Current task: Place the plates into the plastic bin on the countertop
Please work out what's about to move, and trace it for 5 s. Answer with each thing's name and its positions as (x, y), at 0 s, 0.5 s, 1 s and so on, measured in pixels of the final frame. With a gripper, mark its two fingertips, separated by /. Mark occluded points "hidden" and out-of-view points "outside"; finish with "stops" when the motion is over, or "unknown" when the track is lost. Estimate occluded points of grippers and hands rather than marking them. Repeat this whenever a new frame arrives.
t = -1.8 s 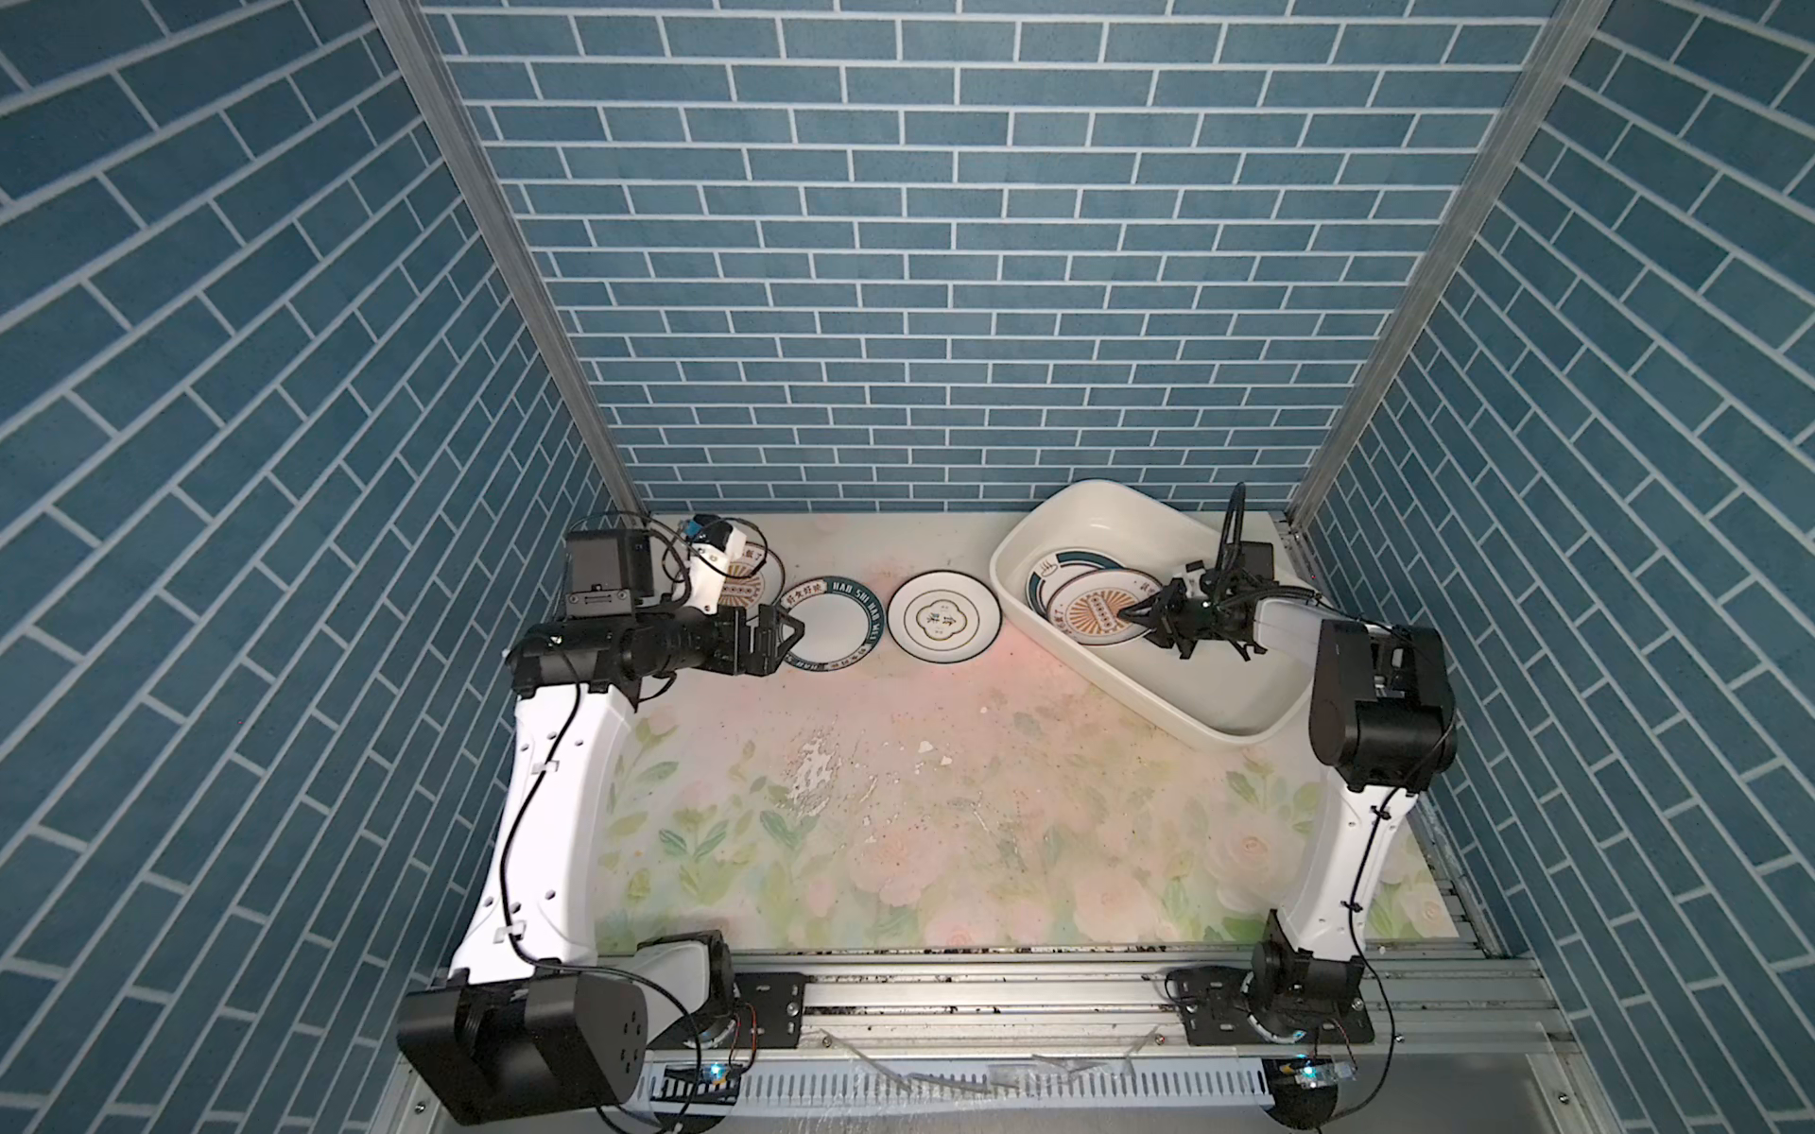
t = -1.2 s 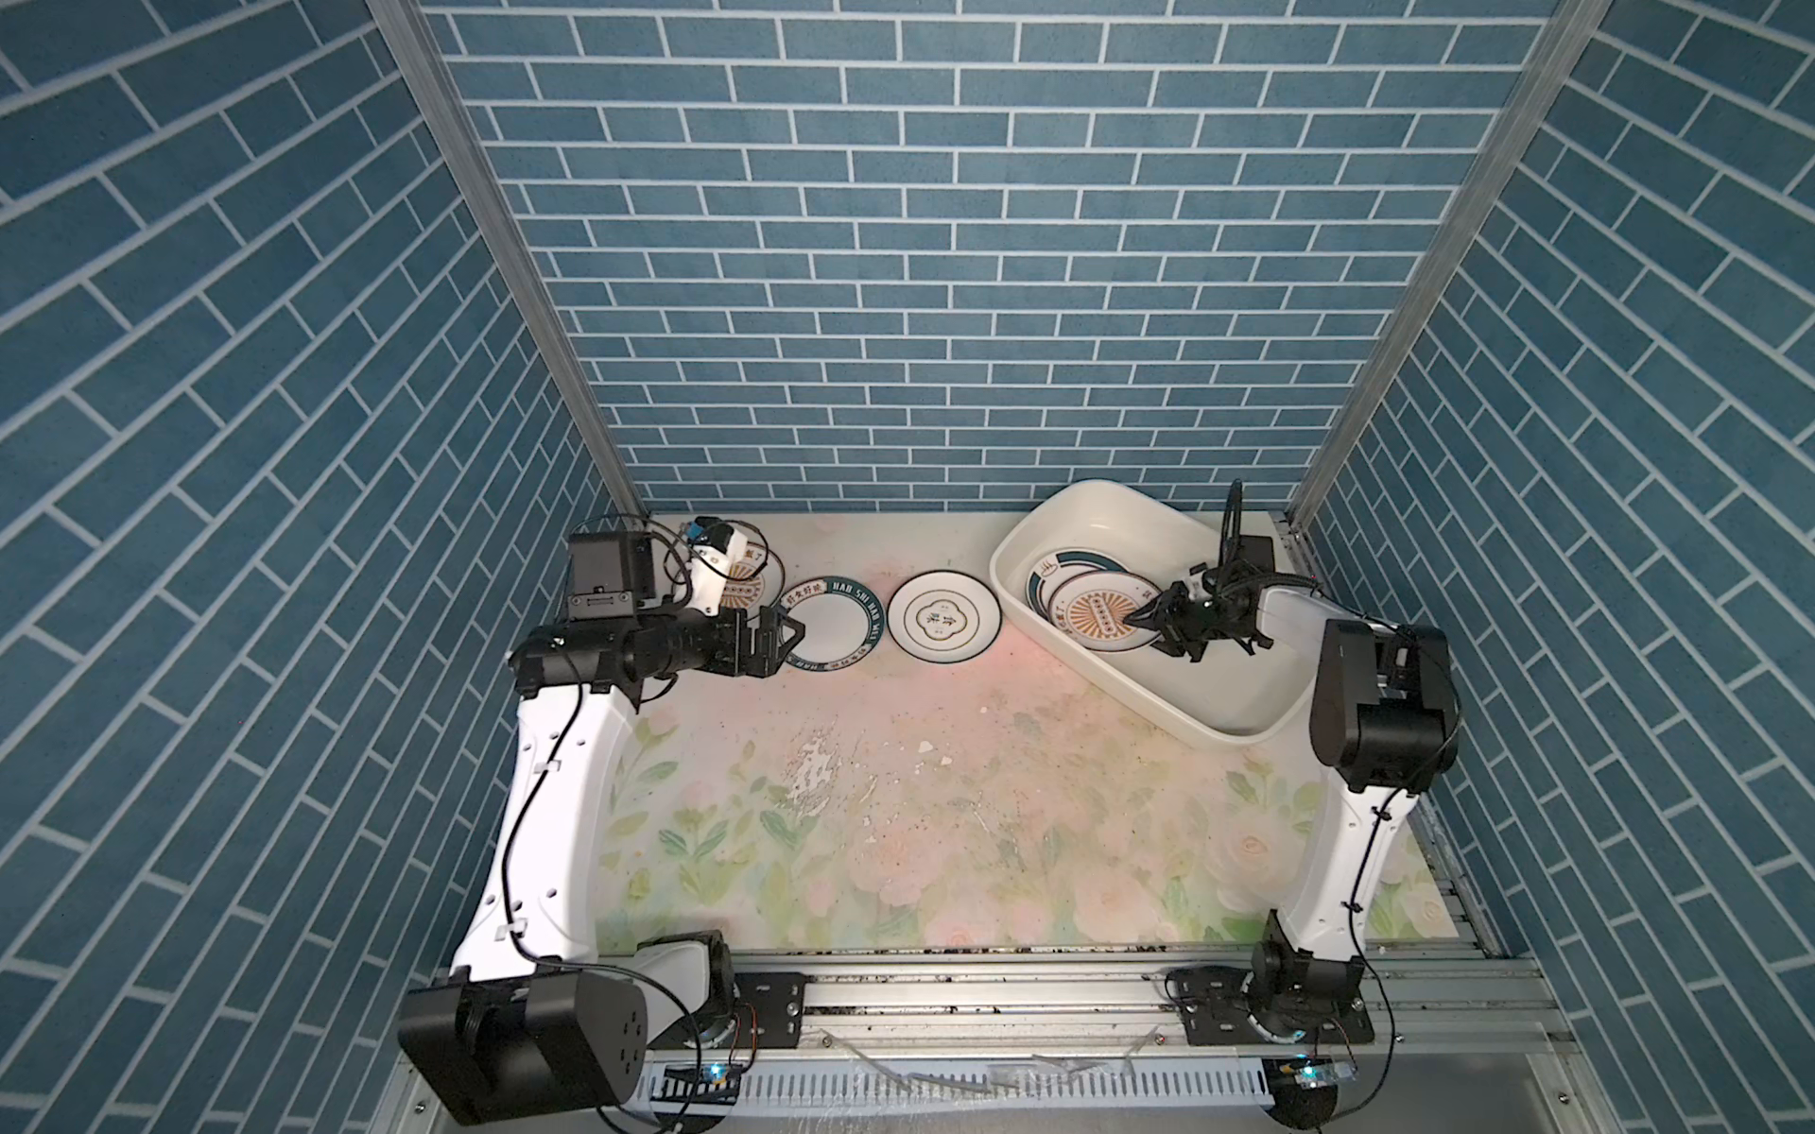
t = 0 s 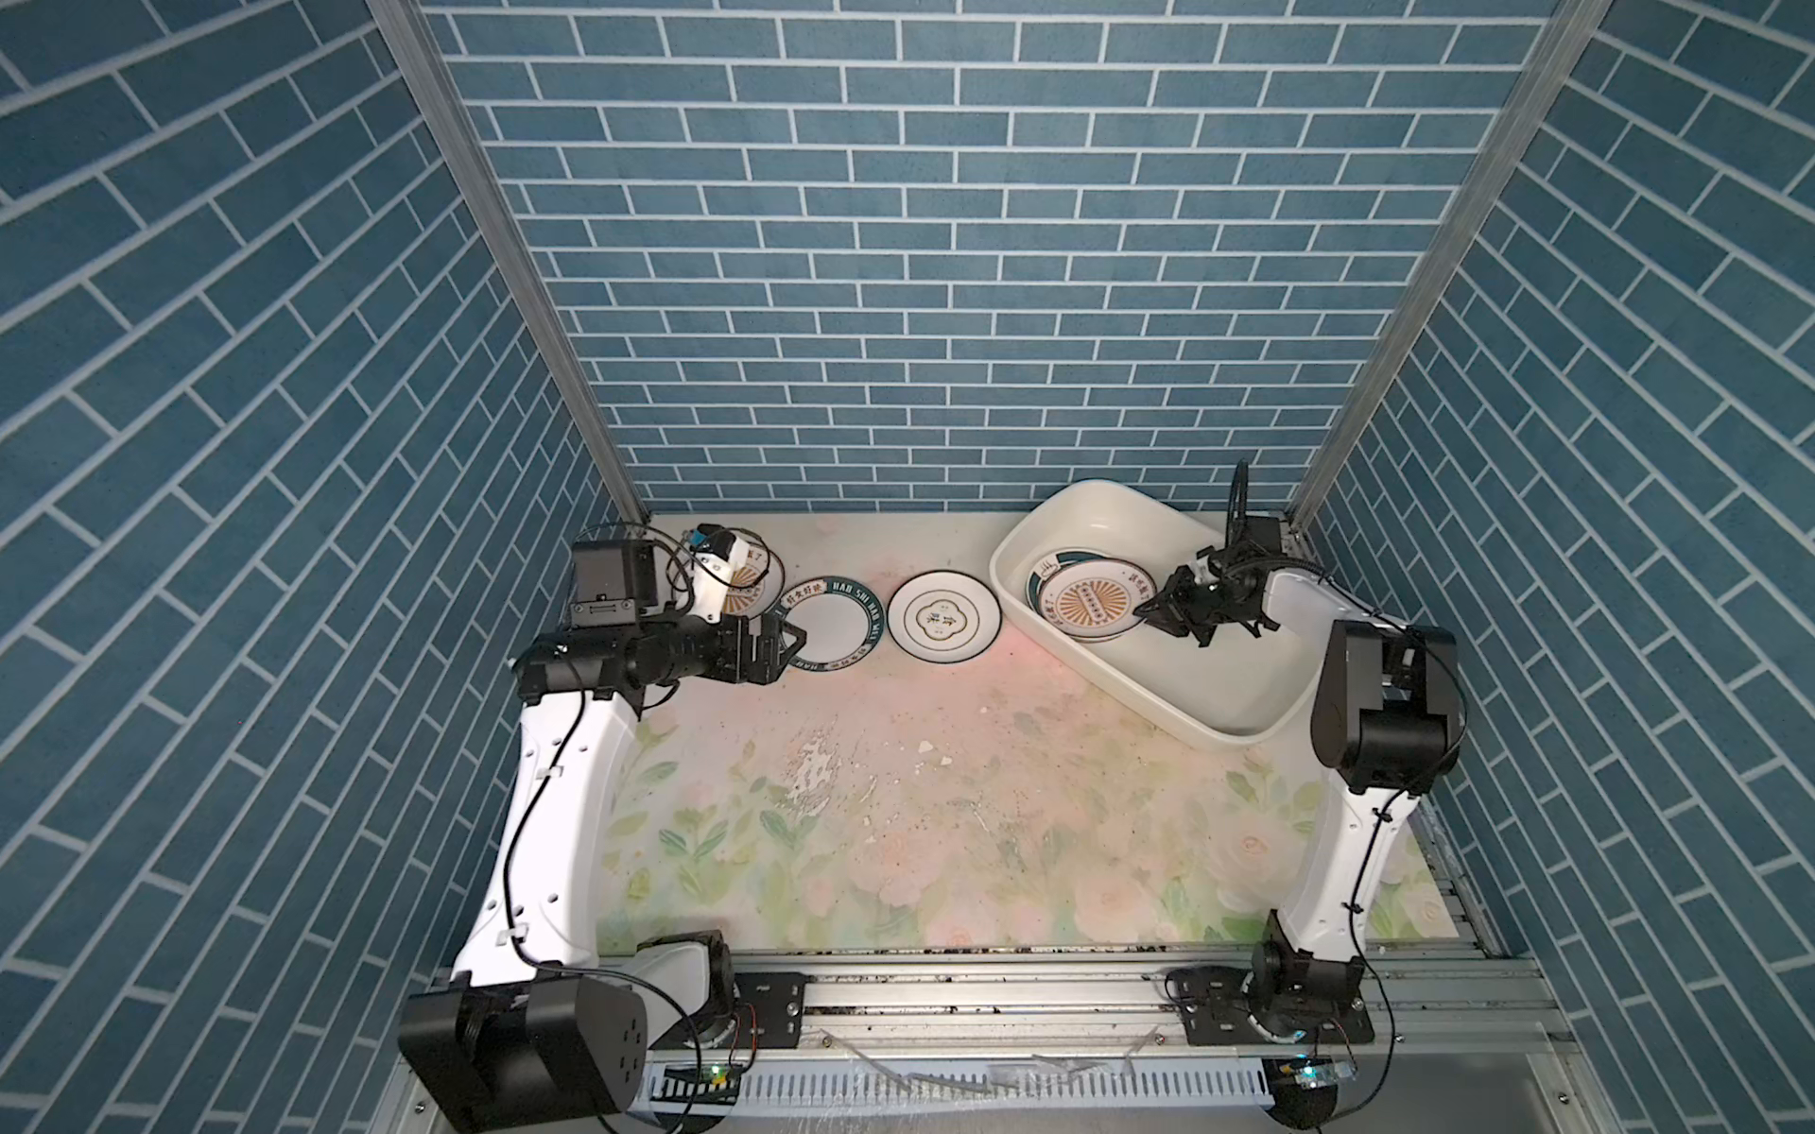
robot's left gripper: (739, 627)/(804, 638) (739, 628)/(804, 639) (740, 629)/(804, 640) (740, 628)/(804, 639) (740, 628)/(804, 639) (741, 632)/(805, 643) (741, 634)/(805, 645) (746, 631)/(809, 638) (748, 650)/(809, 630) (756, 673)/(814, 648) (752, 671)/(809, 649)
robot's right gripper: (1134, 613)/(1136, 616) (1120, 600)/(1123, 604) (1123, 616)/(1133, 627) (1133, 611)/(1145, 621) (1135, 612)/(1146, 622) (1124, 617)/(1136, 627) (1118, 615)/(1129, 625) (1124, 612)/(1136, 622) (1104, 534)/(1116, 540) (973, 533)/(987, 535) (903, 553)/(918, 553)

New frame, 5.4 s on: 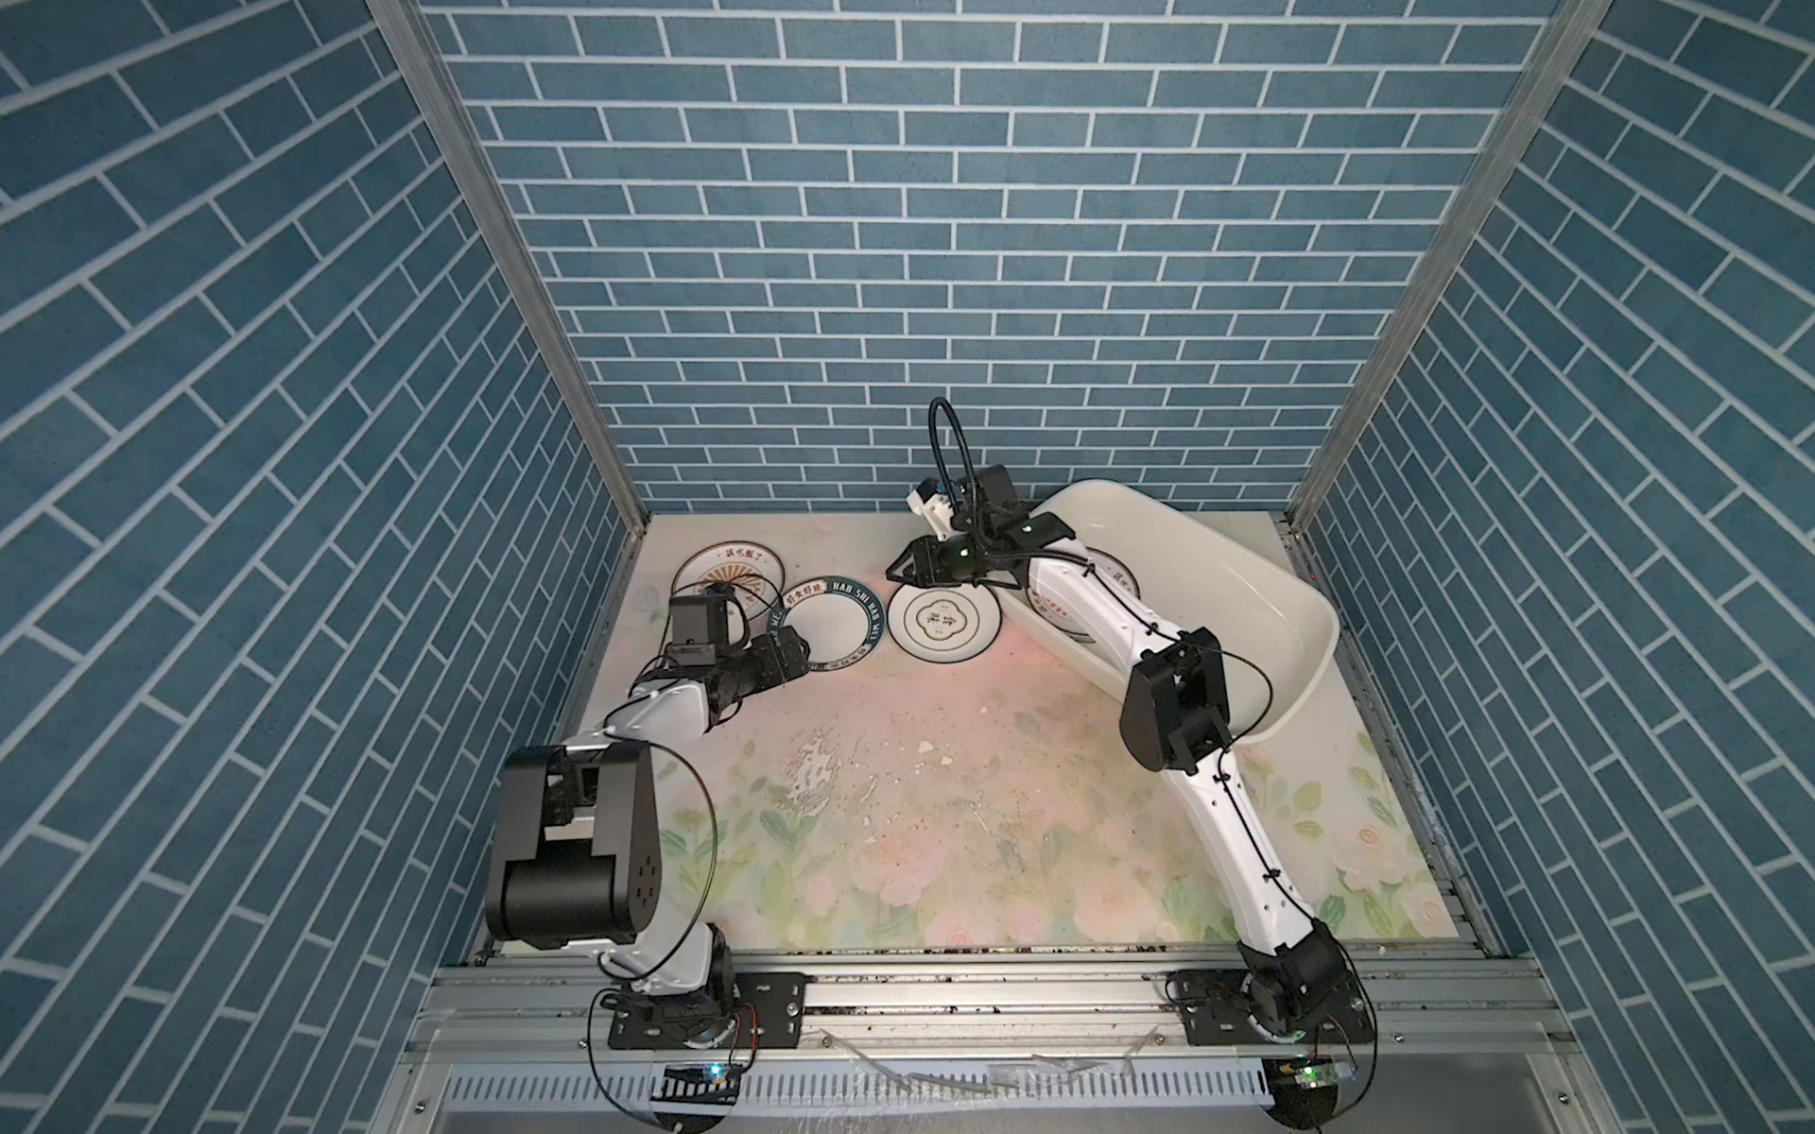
green-rimmed plate: (828, 624) (828, 624) (828, 624) (828, 624) (828, 624) (828, 624) (828, 624) (822, 629) (817, 646) (808, 661) (808, 661)
robot's left gripper: (751, 670)/(807, 648) (760, 656)/(804, 633) (766, 654)/(801, 634) (774, 658)/(802, 640) (778, 656)/(803, 639) (780, 658)/(800, 643) (783, 661)/(796, 652) (781, 673)/(791, 665) (776, 695)/(787, 687) (763, 715)/(793, 695) (727, 680)/(773, 657)
robot's right gripper: (885, 576)/(900, 576) (910, 609)/(927, 607) (931, 623)/(948, 620) stops

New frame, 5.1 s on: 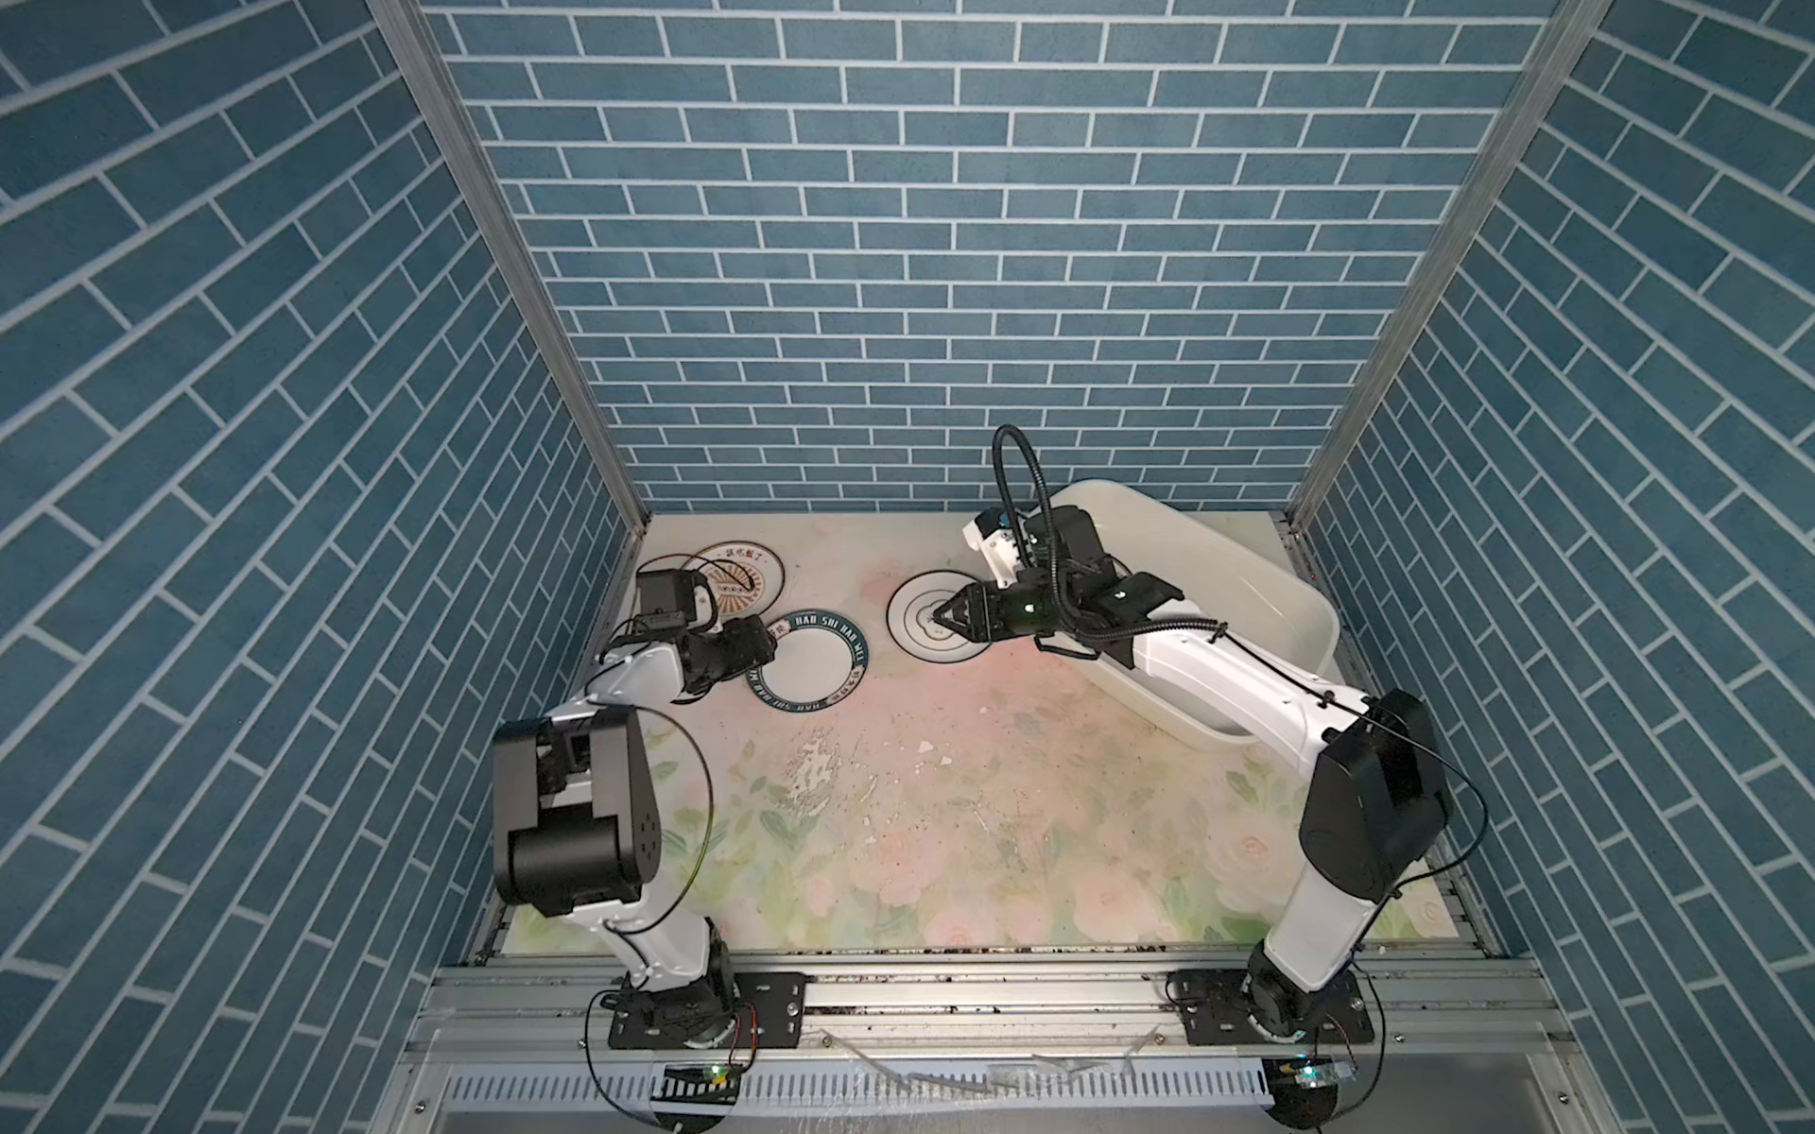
green-rimmed plate: (808, 661) (810, 661) (811, 661) (837, 671) (865, 697) (907, 720) (920, 728) stops
robot's left gripper: (728, 664)/(774, 643) (737, 656)/(782, 639) (757, 652)/(800, 638) (792, 663)/(833, 654) (815, 678)/(854, 673) (851, 700)/(888, 701) (868, 717)/(904, 722) stops
robot's right gripper: (937, 616)/(953, 614) (940, 613)/(957, 611) (945, 621)/(963, 618) (952, 677)/(971, 680) (945, 691)/(962, 699) (955, 732)/(974, 740) (960, 741)/(979, 749) (951, 732)/(968, 741) (943, 725)/(956, 732) stops

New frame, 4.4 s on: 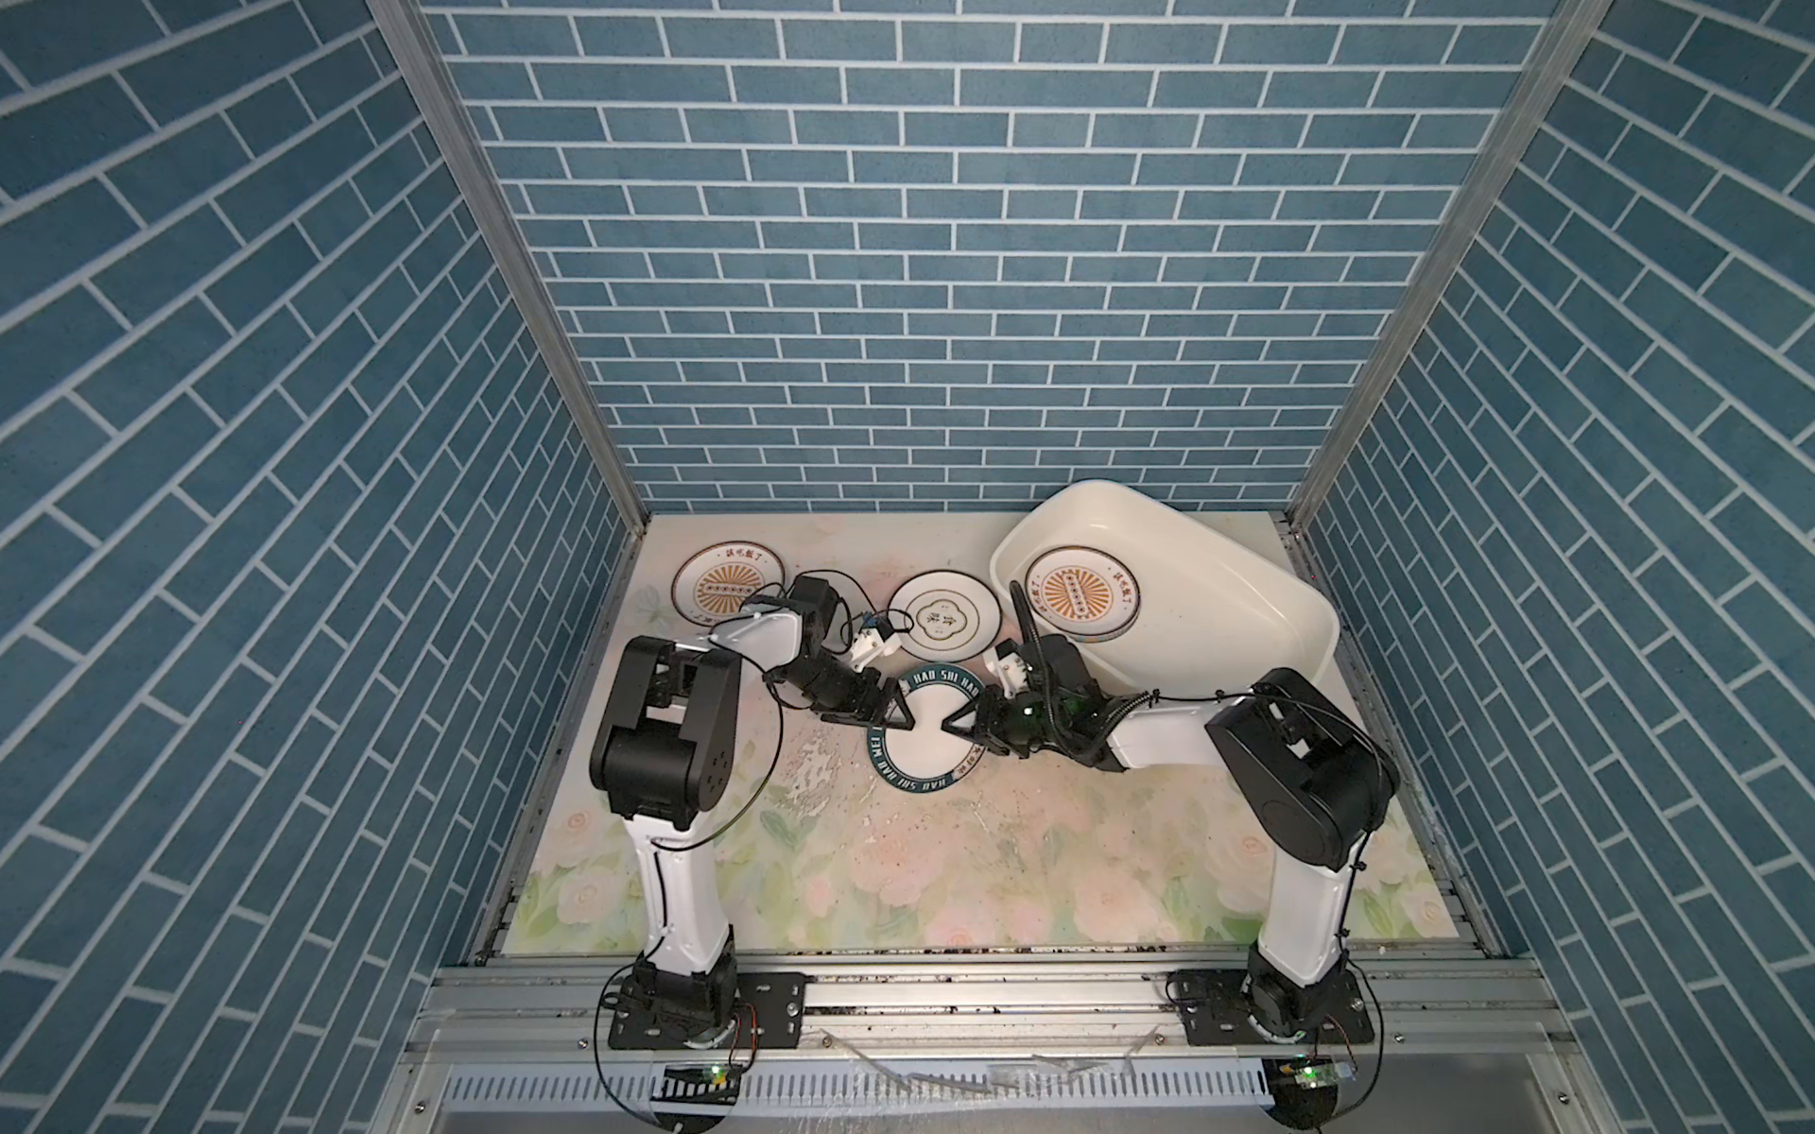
green-rimmed plate: (927, 729) (927, 725) (927, 718) (930, 709) (936, 682) (998, 614) (1105, 590) (1177, 612) (1205, 635) stops
robot's left gripper: (877, 723)/(912, 726) (877, 720)/(912, 723) (877, 719)/(912, 723) (870, 707)/(908, 715) (808, 641)/(847, 646) (797, 658)/(839, 664) stops
robot's right gripper: (942, 726)/(950, 731) (942, 727)/(948, 731) (942, 719)/(946, 722) (947, 709)/(951, 712) (948, 688)/(952, 692) (999, 617)/(1002, 621) (1130, 582)/(1133, 587) (1194, 623)/(1196, 630) (1220, 646)/(1222, 653) stops

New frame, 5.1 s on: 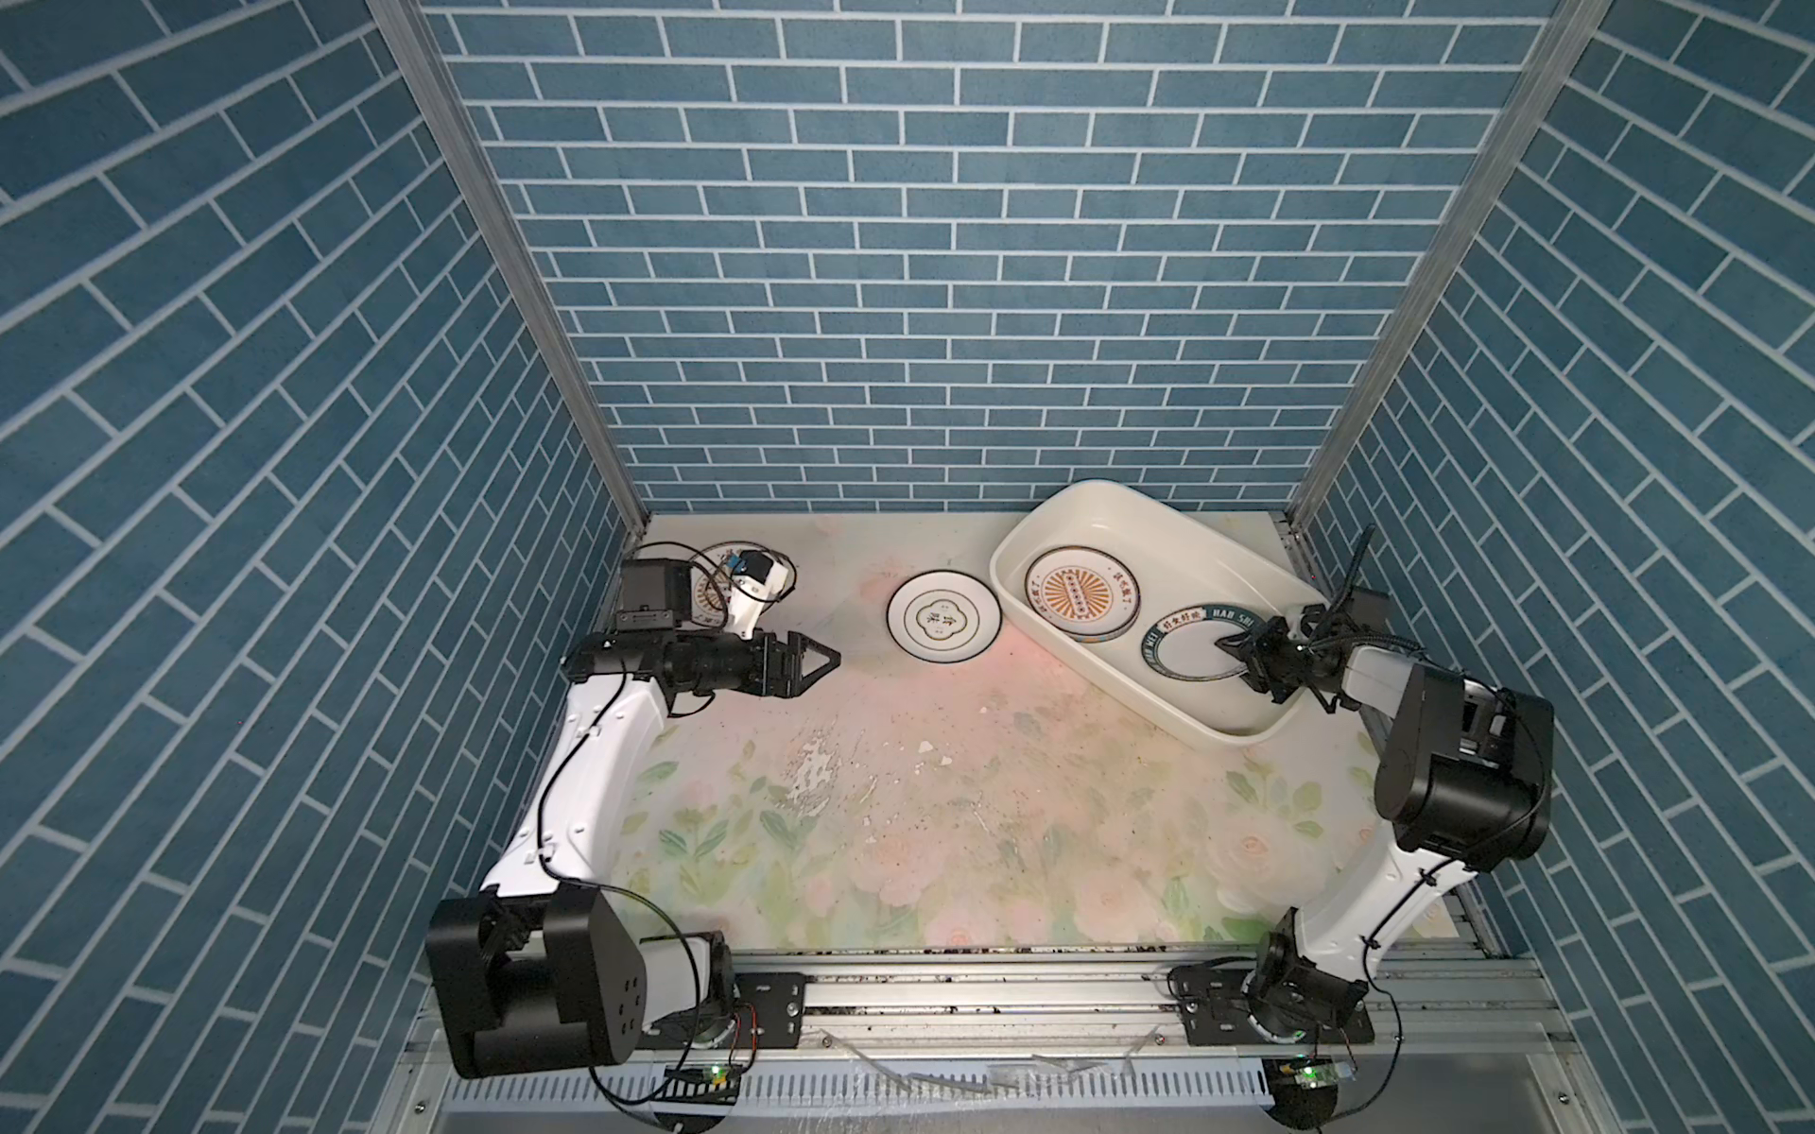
robot's left gripper: (793, 652)/(838, 659) (795, 661)/(839, 668) (801, 670)/(843, 678) (805, 679)/(845, 689) (806, 682)/(846, 692) (787, 670)/(836, 667) (833, 634)/(876, 619) (861, 559)/(906, 552) (902, 518)/(947, 524) (910, 556)/(957, 558) (910, 580)/(957, 576)
robot's right gripper: (1219, 643)/(1226, 658) (1221, 650)/(1232, 669) (1226, 656)/(1240, 675) (1228, 662)/(1243, 680) (1241, 679)/(1259, 697) (1264, 641)/(1284, 658) (1182, 585)/(1202, 595) (1050, 674)/(1070, 677) (1054, 659)/(1075, 661) stops

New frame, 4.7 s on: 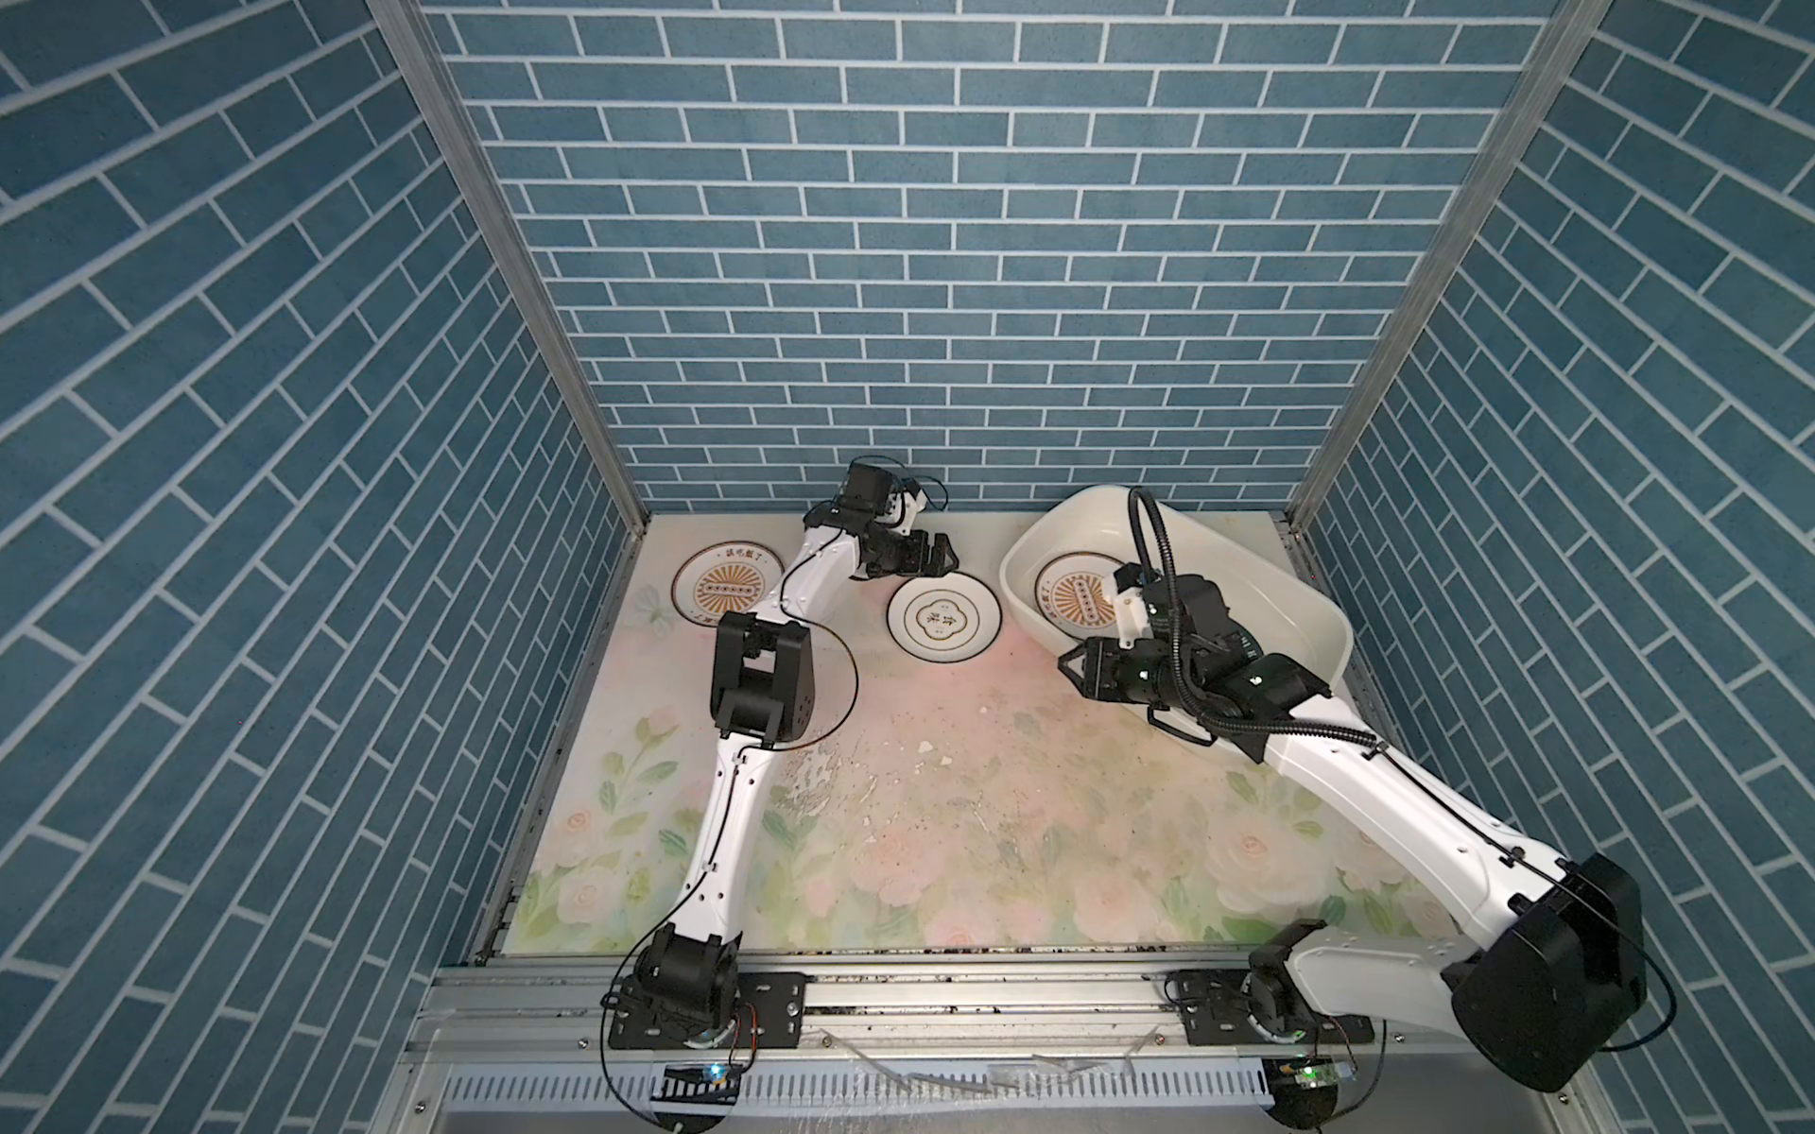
white plate with thin dark rings: (944, 615) (949, 622) (954, 629) (959, 635) (959, 636) (959, 637) (959, 641) (959, 650) (949, 666) (930, 683) (925, 700)
robot's left gripper: (908, 564)/(956, 563) (914, 586)/(958, 581) (909, 620)/(951, 613) (896, 597)/(940, 595) (909, 600)/(949, 595) (921, 598)/(958, 590) (926, 609)/(961, 601) (920, 628)/(956, 621) (909, 669)/(946, 664) (903, 689)/(941, 682) (898, 694)/(938, 688)
robot's right gripper: (1061, 663)/(1082, 665) (1054, 667)/(1076, 669) (1035, 683)/(1059, 689) (1016, 681)/(1039, 687) (1003, 675)/(1026, 682) (990, 657)/(1013, 664) (999, 666)/(1022, 672) (994, 663)/(1018, 670) (984, 663)/(1007, 669) (966, 676)/(989, 682) (967, 706)/(989, 712)

